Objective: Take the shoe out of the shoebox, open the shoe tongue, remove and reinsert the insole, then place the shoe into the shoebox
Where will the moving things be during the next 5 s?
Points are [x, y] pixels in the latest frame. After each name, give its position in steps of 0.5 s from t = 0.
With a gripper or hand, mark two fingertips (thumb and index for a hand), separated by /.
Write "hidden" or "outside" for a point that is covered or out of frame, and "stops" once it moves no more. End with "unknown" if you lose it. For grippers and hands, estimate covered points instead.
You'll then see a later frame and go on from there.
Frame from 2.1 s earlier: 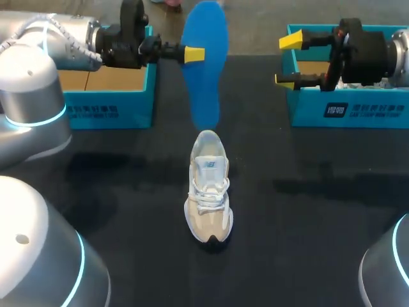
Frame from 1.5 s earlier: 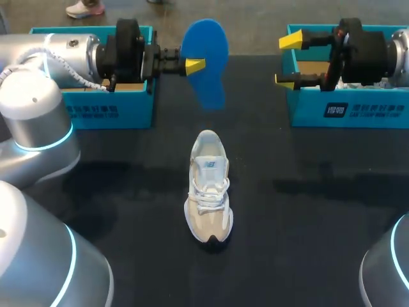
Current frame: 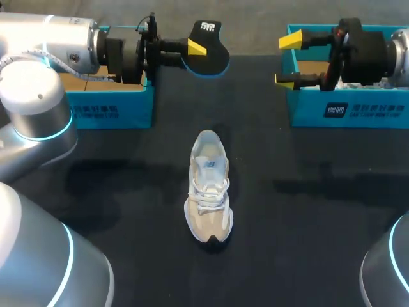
black and blue insole: [206, 51] [213, 55] [217, 55] [220, 52] [223, 51] [225, 49] [226, 50] [226, 50] [227, 49] [231, 46] [231, 43]
hand on the left: outside outside outside outside outside outside outside [8, 13]/[3, 22] [32, 9]/[26, 17] outside outside
robot's left gripper: [205, 53]/[205, 56] [211, 61]/[210, 64] [216, 61]/[216, 63] [218, 57]/[218, 59] [222, 55]/[222, 57] [224, 54]/[224, 56] [225, 55]/[225, 57] [225, 54]/[224, 56] [221, 47]/[221, 63] [191, 45]/[190, 76] [165, 66]/[158, 91]
robot's right gripper: [278, 46]/[275, 77] [278, 46]/[275, 77] [267, 40]/[267, 70] [248, 41]/[250, 65] [239, 45]/[242, 66] [230, 52]/[232, 68] [230, 53]/[232, 66] [230, 59]/[231, 61] [231, 58]/[232, 60] [237, 54]/[238, 55] [236, 55]/[237, 56]

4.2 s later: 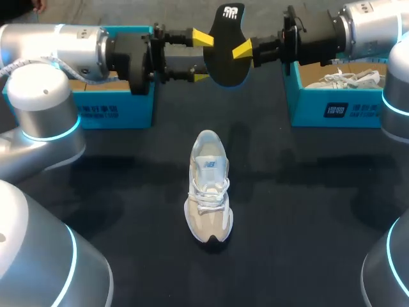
black and blue insole: [228, 49] [233, 44] [230, 43] [228, 42] [226, 42] [226, 42] [224, 42] [229, 43] [233, 45] [226, 48] [220, 51]
hand on the left: [45, 6]/[39, 12] outside outside [98, 23]/[90, 29] [138, 17]/[133, 25] [164, 21]/[160, 31] [170, 11]/[165, 19] [166, 18]/[162, 26] [162, 23]/[159, 32] stops
hand on the right: outside outside outside outside outside outside [263, 4]/[268, 8] [257, 7]/[262, 12] [252, 9]/[256, 13] [250, 7]/[254, 11] [249, 7]/[253, 11]
robot's left gripper: [212, 44]/[212, 69] [179, 56]/[176, 84] [159, 71]/[150, 93] [152, 92]/[140, 110] [155, 99]/[141, 114] stops
robot's right gripper: [233, 56]/[234, 58] [239, 54]/[239, 55] [235, 54]/[235, 56] [234, 52]/[234, 54] [229, 53]/[230, 54] [231, 54]/[231, 56] [229, 53]/[229, 54] [231, 54]/[231, 55] [239, 61]/[240, 61] [229, 69]/[229, 69] [227, 70]/[227, 70]

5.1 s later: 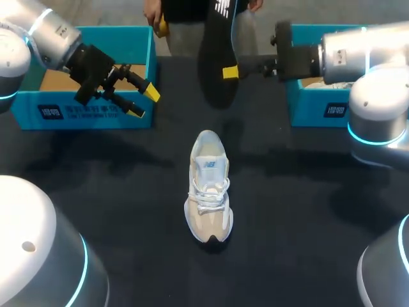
black and blue insole: [219, 51] [212, 73] [210, 89] [210, 99] [209, 101] [208, 103] [207, 106] [206, 113] [207, 122] [208, 130] [209, 133]
robot's right gripper: [224, 74]/[224, 74] [217, 97]/[217, 97] [214, 114]/[215, 114] [214, 123]/[214, 123] [212, 125]/[212, 125] [212, 124]/[213, 124] [210, 130]/[210, 129] [211, 136]/[211, 136] [210, 145]/[211, 145] [212, 153]/[212, 153] [209, 154]/[212, 149]

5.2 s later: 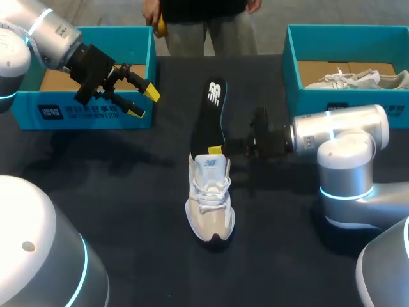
black and blue insole: [209, 134] [208, 136] [207, 139] [206, 141] [207, 143] [205, 146] [206, 154] [206, 158] [206, 161] [205, 169] [208, 169]
robot's right gripper: [209, 152]/[212, 147] [207, 146]/[210, 141] [207, 143]/[207, 142] [208, 153]/[209, 153] [205, 150]/[207, 146] [204, 148]/[204, 147] [205, 159]/[205, 158] [202, 156]/[203, 153] [202, 151]/[202, 151] [201, 161]/[201, 160] [201, 153]/[202, 151]

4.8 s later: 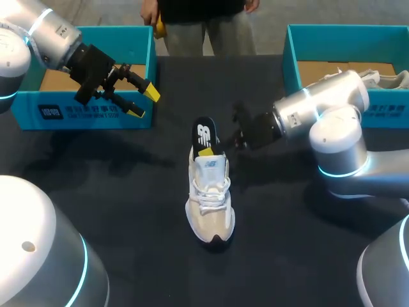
black and blue insole: [207, 169] [208, 169] [206, 171] [205, 176] [208, 178] [208, 178] [207, 182] stops
hand on the left: [157, 23]/[155, 32] [156, 23]/[155, 32] [156, 23]/[155, 32] [156, 23]/[155, 32] [156, 23]/[155, 32] [156, 23]/[155, 32] [156, 23]/[155, 32] [165, 25]/[162, 34] [180, 24]/[177, 34] [204, 17]/[200, 26] [215, 8]/[212, 17]
hand on the right: [245, 8]/[248, 12] [245, 8]/[248, 13] [245, 8]/[248, 13] [245, 8]/[248, 13] [245, 8]/[248, 13] [245, 8]/[248, 13] [245, 8]/[248, 13] [254, 6]/[257, 11] [271, 6]/[274, 10] [296, 5]/[300, 10] [306, 4]/[311, 8]
robot's right gripper: [200, 157]/[201, 155] [204, 153]/[206, 150] [204, 155]/[204, 155] [201, 161]/[202, 161] [200, 159]/[203, 157] [203, 150]/[205, 148] [203, 156]/[203, 156] [202, 159]/[204, 157] [200, 154]/[204, 150] [203, 146]/[209, 140] [205, 148]/[206, 147]

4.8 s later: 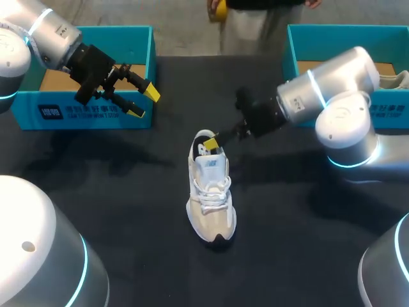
robot's left gripper: [157, 99]/[143, 114] [157, 99]/[143, 114] [157, 99]/[143, 114] [157, 99]/[143, 114] [157, 99]/[143, 114] [157, 99]/[143, 114] [157, 99]/[143, 114] [157, 99]/[143, 114] [157, 99]/[143, 114] [143, 88]/[130, 103] [127, 71]/[113, 86]
robot's right gripper: [205, 147]/[208, 144] [203, 150]/[203, 149] [202, 150]/[206, 146] [201, 142]/[210, 135] [204, 131]/[210, 130] [207, 131]/[207, 131] [207, 134]/[207, 134] [205, 133]/[205, 133] [208, 140]/[208, 140] [205, 147]/[205, 147] [205, 154]/[205, 154]

